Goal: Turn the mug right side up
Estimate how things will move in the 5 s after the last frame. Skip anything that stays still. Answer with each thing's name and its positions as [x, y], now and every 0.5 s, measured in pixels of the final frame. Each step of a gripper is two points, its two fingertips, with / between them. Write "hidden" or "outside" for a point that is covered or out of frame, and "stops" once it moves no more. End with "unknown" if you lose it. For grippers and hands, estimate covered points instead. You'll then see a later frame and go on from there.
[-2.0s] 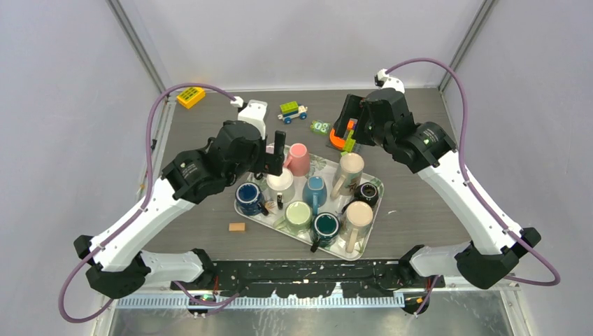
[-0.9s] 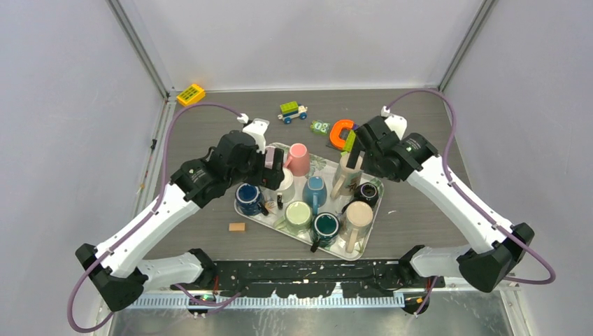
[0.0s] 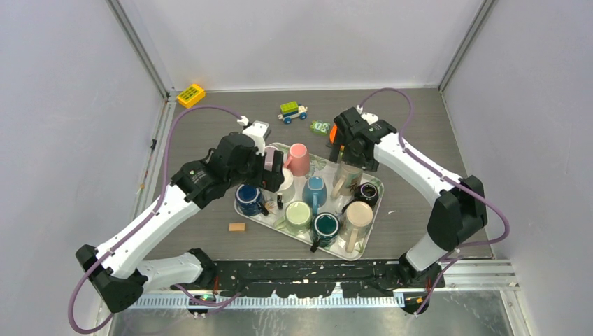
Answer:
tall cream patterned mug: [347, 174] [344, 175] [341, 175] [340, 177] [340, 180] [341, 182] [342, 183] [342, 183] [342, 181] [341, 175] [330, 148]
robot's left gripper: [255, 169]/[283, 178] [254, 168]/[282, 176] [254, 169]/[282, 177] [253, 171]/[280, 178] [252, 172]/[279, 178] [253, 173]/[281, 180] [251, 174]/[278, 177] [246, 178]/[273, 178] [245, 177]/[272, 177] [250, 176]/[275, 174] [256, 172]/[278, 166]
robot's right gripper: [337, 161]/[365, 168] [334, 162]/[358, 163] [333, 155]/[361, 157] [329, 162]/[356, 169] [335, 175]/[349, 181] [333, 182]/[344, 186] [335, 186]/[346, 189] [335, 186]/[347, 188] [339, 184]/[345, 185] [341, 181]/[347, 182] [340, 164]/[346, 165]

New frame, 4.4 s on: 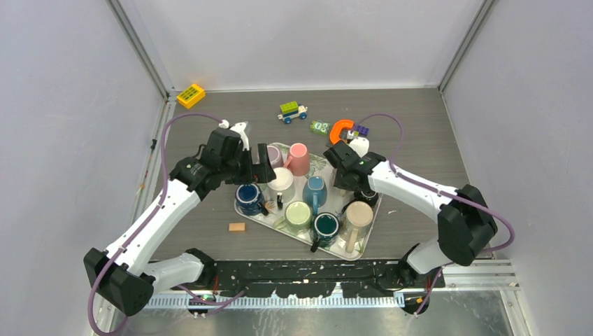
tall cream patterned mug: [342, 178] [331, 151] [321, 125] [311, 114] [302, 107] [295, 112] [296, 115] [296, 116] [293, 119] [291, 120] [280, 131]
robot's left gripper: [249, 177]/[275, 175] [255, 174]/[278, 168] [268, 160]/[281, 148] [281, 142]/[282, 128] [283, 132]/[281, 123] [284, 131]/[282, 123] [278, 141]/[286, 136] [275, 147]/[290, 147] [276, 135]/[290, 134] [281, 134]/[284, 134] [269, 137]/[273, 136]
robot's right gripper: [341, 183]/[347, 184] [341, 169]/[347, 170] [318, 140]/[323, 142] [288, 124]/[292, 127] [281, 110]/[283, 114] [276, 115]/[277, 118] [279, 118]/[281, 121] [273, 118]/[275, 120] [269, 119]/[271, 122] [268, 119]/[270, 122] [260, 110]/[272, 123]

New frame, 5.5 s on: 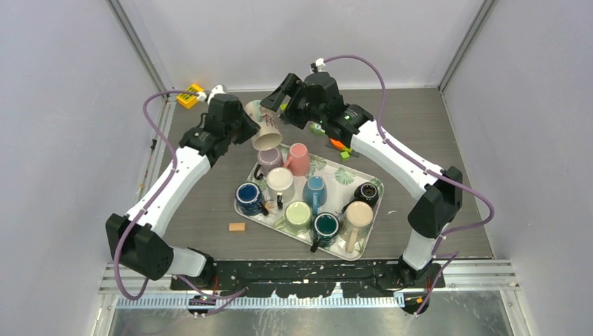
tall cream patterned mug: [263, 125] [253, 132] [249, 125] [239, 120] [242, 119] [250, 119] [254, 126] [255, 128] [252, 128] stops
robot's left gripper: [253, 129]/[257, 126] [239, 133]/[239, 128] [238, 131]/[237, 127] [230, 128]/[227, 124] [231, 127]/[229, 123] [239, 129]/[237, 125] [244, 135]/[242, 132] [244, 133]/[242, 129] [240, 133]/[238, 129] stops
robot's right gripper: [263, 103]/[280, 115] [289, 99]/[308, 111] [302, 116]/[323, 126] [303, 124]/[324, 134] [289, 134]/[314, 138] [277, 139]/[302, 136] [274, 146]/[299, 141] [281, 142]/[308, 138] stops

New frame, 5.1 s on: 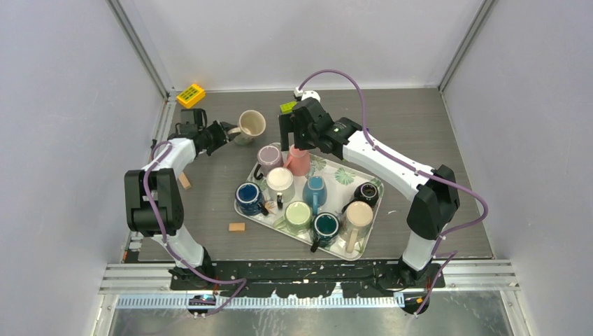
tall cream patterned mug: [249, 127] [271, 119] [297, 109] [312, 114] [314, 115] [312, 122] [311, 131] [311, 137] [311, 141] [310, 144] [307, 146]
robot's left gripper: [238, 132]/[236, 129] [238, 118]/[236, 114] [275, 113]/[274, 109] [307, 121]/[307, 116] [310, 105]/[313, 102] [298, 118]/[302, 119] [293, 121]/[295, 124] [295, 124]/[296, 129] stops
robot's right gripper: [282, 144]/[309, 140] [293, 133]/[321, 131] [321, 115]/[347, 121] [335, 108]/[360, 118] [337, 92]/[363, 102] [324, 89]/[348, 92] [308, 110]/[323, 98] [301, 120]/[306, 105] [299, 124]/[301, 116] [296, 126]/[299, 119] [297, 126]/[298, 122]

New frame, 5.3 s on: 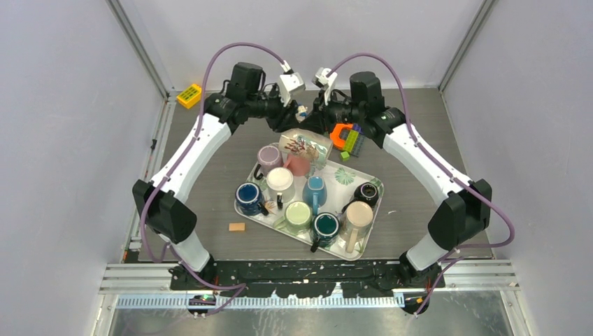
tall cream patterned mug: [306, 147] [308, 146] [310, 144] [311, 143] [310, 143] [309, 142] hidden hidden hidden hidden [265, 97]
robot's left gripper: [297, 116]/[302, 125] [294, 98]/[304, 107] [296, 108]/[304, 98] [297, 121]/[303, 108] [291, 129]/[297, 115] [293, 131]/[298, 117] [296, 135]/[300, 124] [300, 130]/[301, 126] [301, 121]/[303, 117] [288, 103]/[290, 100] [259, 91]/[262, 89]
robot's right gripper: [300, 125]/[302, 121] [305, 120]/[309, 117] [305, 123]/[309, 120] [301, 127]/[305, 123] [300, 130]/[303, 125] [299, 131]/[302, 127] [299, 132]/[302, 127] [299, 132]/[302, 127] [300, 128]/[306, 119] [293, 124]/[314, 106] [302, 118]/[332, 109]

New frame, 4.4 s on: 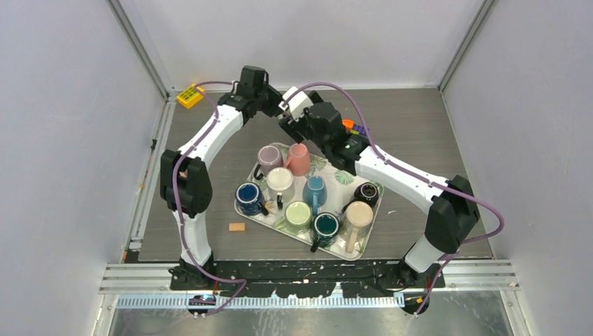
tall cream patterned mug: hidden [265, 97] [249, 108] [245, 111] [242, 114] stops
black mug: [366, 194] [366, 194] [366, 194] [366, 194] [366, 194] [366, 194] [366, 194] [366, 194] [363, 194] [353, 188] [346, 183]
robot's left gripper: [290, 105]/[292, 102] [263, 91]/[266, 89] [245, 104]/[248, 103] [242, 111]/[245, 110] [240, 117]/[243, 116] [235, 122]/[246, 119] [227, 127]/[245, 120] [242, 144]/[269, 141] [257, 167]/[283, 168] [255, 174]/[281, 175] [260, 178]/[285, 180]
robot's right gripper: [293, 123]/[312, 105] [302, 120]/[331, 109] [304, 126]/[333, 122] [306, 142]/[335, 142] [327, 171]/[356, 174] [330, 175]/[358, 178] [334, 169]/[363, 174] [351, 174]/[380, 182] [359, 191]/[386, 204] [346, 176]/[367, 185] [339, 166]/[366, 172]

